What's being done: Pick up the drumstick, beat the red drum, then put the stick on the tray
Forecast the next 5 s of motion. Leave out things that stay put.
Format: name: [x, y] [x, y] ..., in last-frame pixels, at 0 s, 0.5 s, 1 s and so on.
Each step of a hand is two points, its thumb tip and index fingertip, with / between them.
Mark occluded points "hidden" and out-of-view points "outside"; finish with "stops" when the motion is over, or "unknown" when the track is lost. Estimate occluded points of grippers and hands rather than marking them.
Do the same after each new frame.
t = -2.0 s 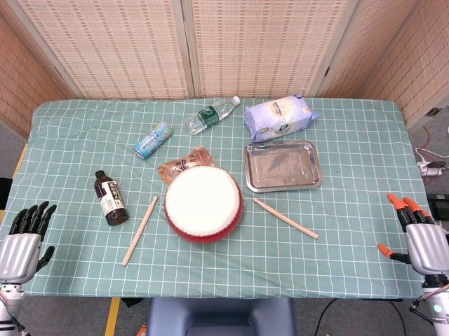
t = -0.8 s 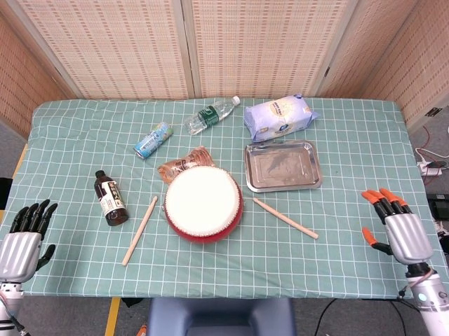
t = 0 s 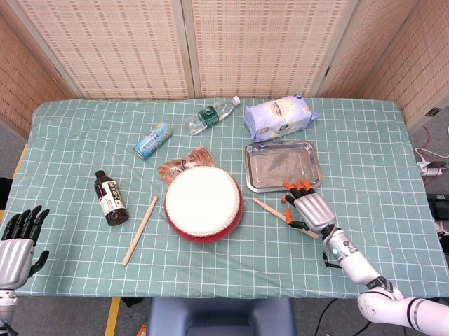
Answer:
wooden drumstick: [286, 218] [286, 218] [280, 221] [276, 226] [275, 225] [275, 225] [275, 224] [275, 221] [277, 211] [281, 202] [282, 200]
left robot hand: [47, 251]/[48, 210] [48, 251]/[50, 209] [49, 251]/[50, 210] [49, 252]/[50, 211] [48, 253]/[49, 212] [48, 253]/[49, 212] [48, 254]/[49, 213] [48, 254]/[49, 213] [53, 253]/[55, 212] [55, 254]/[58, 213] [57, 254]/[60, 213]
right robot hand: [288, 209]/[283, 202] [279, 210]/[276, 204] [270, 219]/[268, 212] [266, 230]/[261, 220] [268, 232]/[262, 219] [267, 230]/[263, 222] [267, 229]/[263, 223] [267, 226]/[265, 220] [273, 212]/[271, 205] [283, 202]/[280, 195] [282, 200]/[276, 193]

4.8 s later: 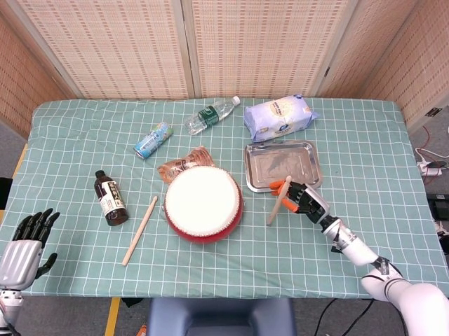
wooden drumstick: [279, 202] [287, 198] [294, 199] [292, 200] [287, 201] [283, 201] [280, 201] [277, 203] [269, 200] [259, 182] [253, 173]
right robot hand: [282, 200]/[276, 193] [283, 201]/[275, 193] [280, 208]/[276, 199] [272, 217]/[275, 209] [265, 223]/[274, 217] [261, 223]/[274, 221] [263, 215]/[277, 219] [266, 210]/[281, 215] [267, 204]/[280, 206] [263, 186]/[274, 186] [257, 176]/[267, 177]

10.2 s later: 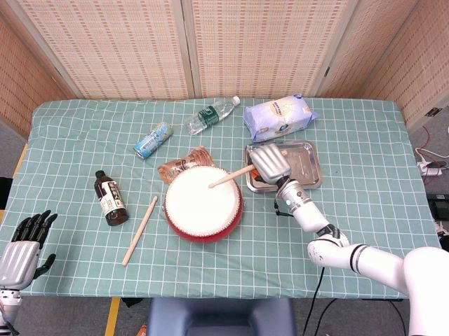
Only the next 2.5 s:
wooden drumstick: [248, 169] [275, 153] [276, 161] [272, 167] stops
right robot hand: [253, 171]/[262, 172] [275, 158]/[285, 160] [278, 166]/[282, 158] [280, 169]/[279, 153] [291, 170]/[288, 142] [323, 195]/[323, 154]

